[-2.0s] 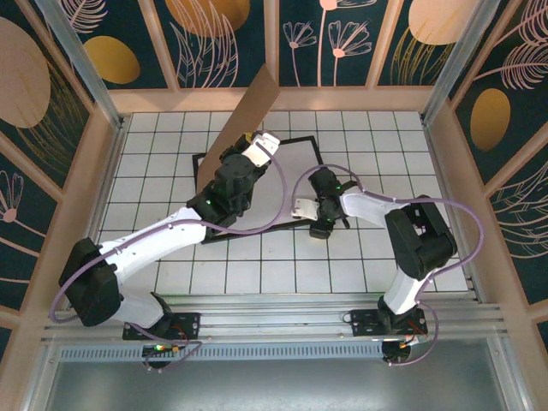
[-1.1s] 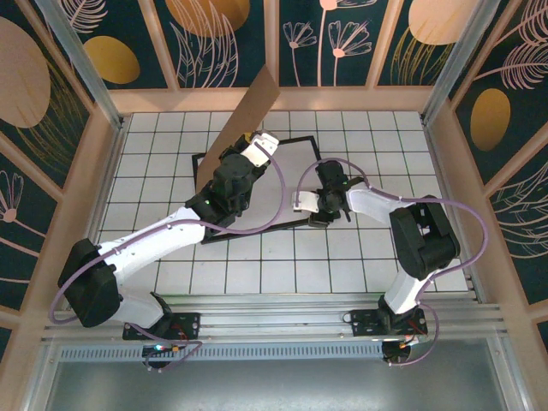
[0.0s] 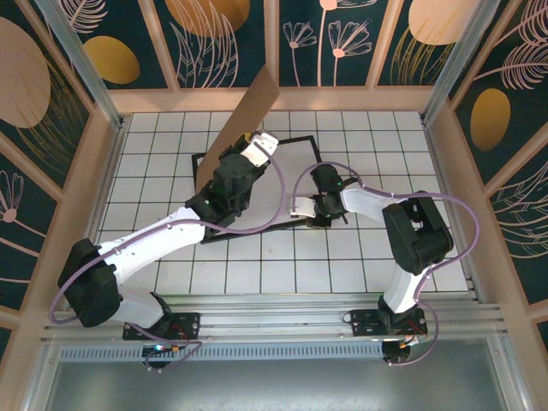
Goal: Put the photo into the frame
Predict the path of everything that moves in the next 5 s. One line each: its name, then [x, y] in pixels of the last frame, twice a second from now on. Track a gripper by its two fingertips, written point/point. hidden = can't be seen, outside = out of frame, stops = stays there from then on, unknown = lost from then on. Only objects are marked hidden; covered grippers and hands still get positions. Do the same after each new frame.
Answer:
brown backing board: [234, 144] [233, 144] [234, 144] [234, 144] [236, 146] [251, 163] [258, 171] [262, 180] [261, 180] stops
robot's left gripper: [248, 134]/[249, 135] [248, 134]/[249, 135] [249, 134]/[250, 135] [249, 134]/[250, 135] [252, 136]/[253, 136] [275, 155]/[276, 156] [287, 168]/[288, 168] [298, 184]/[298, 185] [296, 191]/[298, 194] [296, 194]/[298, 197] [293, 198]/[296, 202]
robot's right gripper: [308, 222]/[308, 219] [307, 222]/[307, 220] [307, 225]/[307, 223] [308, 226]/[308, 221] [309, 217]/[314, 202] [344, 168]/[359, 163] [355, 166]/[372, 166] [365, 163]/[382, 169] [363, 164]/[380, 170] [339, 175]/[350, 184] [323, 178]/[330, 186]

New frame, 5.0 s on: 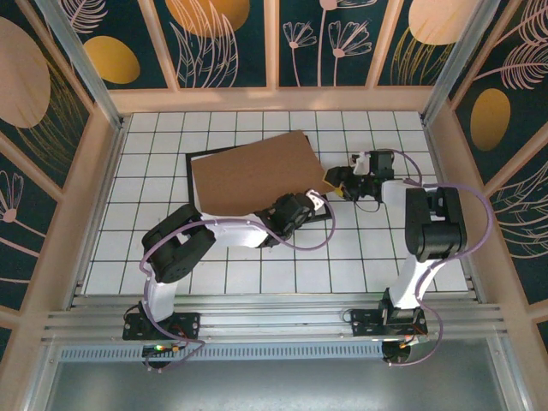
robot's left gripper: [293, 198]/[296, 202] [282, 199]/[291, 208] [266, 188]/[287, 202] [177, 187]/[202, 178] [179, 200]/[199, 186] [185, 195]/[203, 180] [187, 193]/[205, 179] [189, 193]/[206, 179] [191, 192]/[207, 178] [192, 189]/[209, 174] [193, 188]/[209, 174]
robot's right gripper: [323, 178]/[330, 186] [319, 180]/[321, 183] [317, 184]/[319, 187] [317, 187]/[317, 188] [317, 184]/[317, 184] [319, 183]/[319, 183] [321, 184]/[321, 184] [326, 186]/[326, 186] [326, 185]/[326, 185] [323, 181]/[323, 182] [319, 183]/[322, 188]

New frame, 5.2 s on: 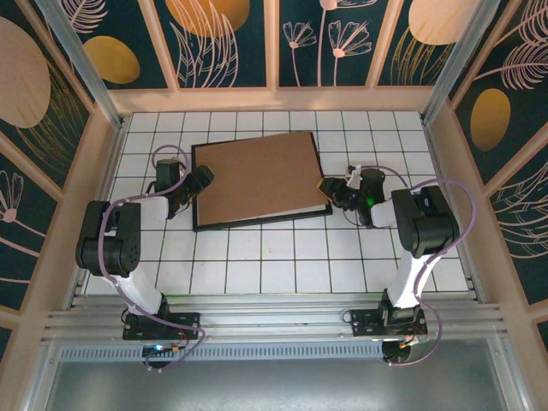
brown backing board: [258, 176] [258, 178] [258, 178] [258, 178] [259, 182] [259, 186] stops
black picture frame: [258, 180] [258, 180] [258, 180] [258, 180] [259, 183] [259, 187] stops
robot's right gripper: [318, 184]/[322, 189] [319, 186]/[325, 190] [320, 183]/[330, 187] [320, 179]/[332, 181] [316, 190]/[326, 194] [320, 161]/[335, 165] [313, 165]/[326, 168] [310, 166]/[323, 169] [308, 169]/[320, 171] [309, 171]/[321, 174] [307, 175]/[322, 177]

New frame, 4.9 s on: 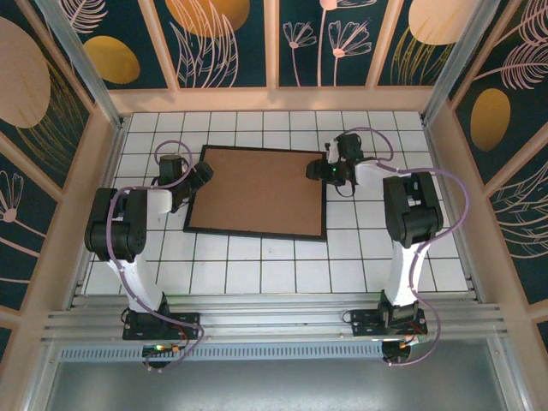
black picture frame: [259, 191] [259, 191] [259, 191] [259, 191] [261, 189] [264, 186] stops
robot's left gripper: [193, 182]/[208, 170] [192, 182]/[209, 169] [172, 183]/[193, 167] [173, 227]/[195, 209] [187, 232]/[207, 214] [194, 216]/[213, 198] [206, 177]/[224, 162] stops
robot's right gripper: [308, 173]/[321, 177] [310, 174]/[328, 175] [315, 155]/[336, 159] [306, 142]/[325, 145] [306, 147]/[324, 149] [318, 158]/[333, 159] [323, 200]/[337, 205] [318, 194]/[337, 195] [314, 201]/[331, 201] [313, 203]/[330, 203] [310, 204]/[325, 204]

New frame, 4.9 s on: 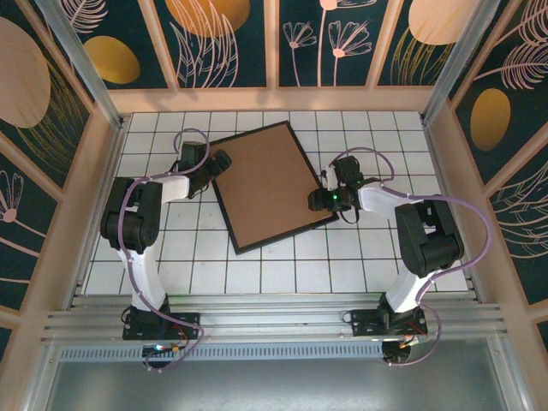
robot's left gripper: [209, 174]/[226, 160] [210, 175]/[227, 161] [213, 177]/[230, 163] [215, 178]/[233, 165] [218, 180]/[237, 167] [218, 180]/[238, 168] [220, 181]/[240, 169] [221, 181]/[242, 170] stops
robot's right gripper: [311, 204]/[326, 204] [306, 206]/[321, 206] [304, 208]/[320, 207] [302, 210]/[321, 208] [302, 216]/[322, 212] [299, 224]/[320, 218] [301, 225]/[324, 217] [299, 225]/[325, 217] [298, 218]/[326, 216] [298, 217]/[327, 214] [301, 201]/[328, 204]

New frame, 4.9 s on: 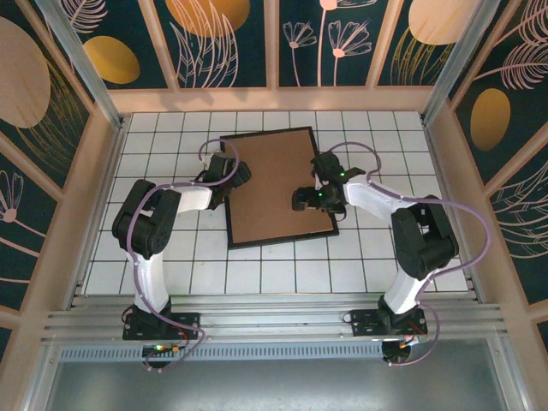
robot's right gripper: [298, 206]/[325, 208] [326, 192]/[350, 197] [335, 202]/[350, 204] [333, 207]/[348, 208] [336, 209]/[348, 210] [331, 212]/[345, 213] [326, 214]/[341, 215] [324, 215]/[340, 215] [322, 215]/[341, 213] [325, 199]/[343, 199] [324, 192]/[336, 193]

